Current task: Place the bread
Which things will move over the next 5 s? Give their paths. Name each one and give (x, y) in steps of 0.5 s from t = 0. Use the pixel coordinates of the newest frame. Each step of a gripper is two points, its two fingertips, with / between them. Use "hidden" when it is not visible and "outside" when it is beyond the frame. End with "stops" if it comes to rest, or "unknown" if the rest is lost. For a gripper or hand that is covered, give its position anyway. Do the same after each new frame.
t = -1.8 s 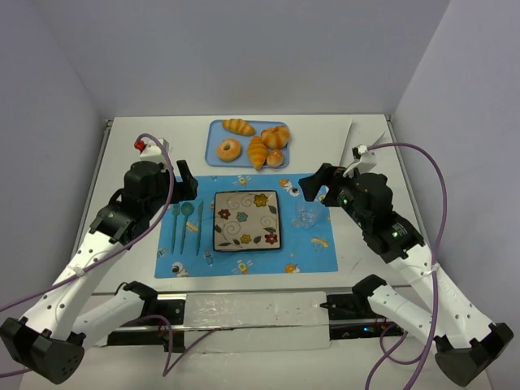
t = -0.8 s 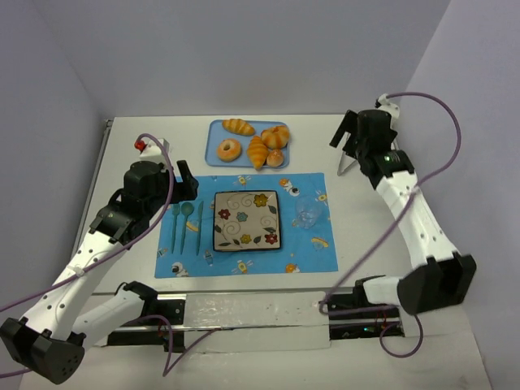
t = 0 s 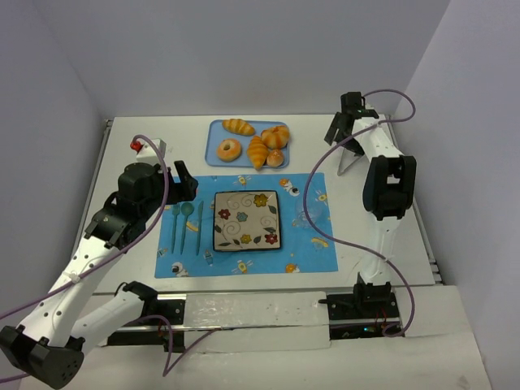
metal tongs: (357, 147) (357, 147) (357, 147) (357, 147) (355, 147) (354, 148) (355, 148) (354, 149) (357, 137) (351, 122) (329, 120)
robot's right gripper: (333, 145)/(355, 154) (332, 149)/(354, 158) (341, 156)/(361, 166) (340, 156)/(359, 166) (346, 159)/(349, 161) (344, 159)/(351, 163) (337, 156)/(357, 166) (342, 159)/(353, 165) (344, 159)/(352, 163) (349, 126)/(360, 132) (318, 129)/(331, 133)

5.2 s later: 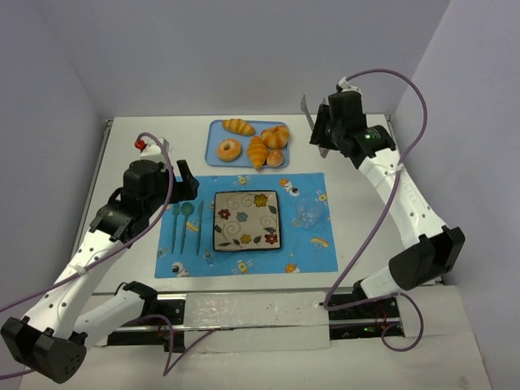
metal tongs: (318, 124) (301, 143) (291, 152) (284, 162) (283, 169) (283, 171) (283, 171) (284, 172) (278, 185) (272, 206) (268, 219)
small round bread bun: (275, 158) (275, 158) (275, 158) (275, 158) (275, 158) (276, 158) (276, 157) (276, 157) (264, 166) (251, 187) (248, 201)
robot's right gripper: (313, 136)/(326, 139) (298, 159)/(310, 160) (288, 162)/(299, 163) (282, 172)/(294, 172) (283, 177)/(296, 177) (282, 180)/(294, 180) (283, 181)/(291, 181) (288, 175)/(297, 175) (281, 188)/(290, 187) (274, 226)/(282, 223) (269, 238)/(277, 235)

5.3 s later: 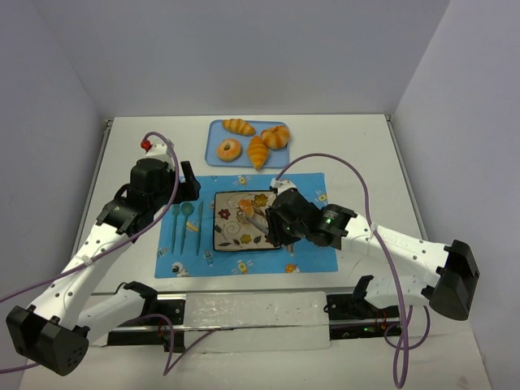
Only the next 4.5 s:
metal tongs: (266, 227) (266, 224) (266, 213) (300, 166) (335, 136) (353, 137) (357, 145) (358, 147) stops
robot's right gripper: (269, 238)/(279, 234) (269, 238)/(281, 234) (267, 227)/(281, 222) (295, 184)/(308, 184) (328, 137)/(339, 142) (347, 146)/(358, 152) (343, 153)/(357, 160) (342, 157)/(356, 164) (346, 122)/(364, 132) (296, 170)/(319, 169)

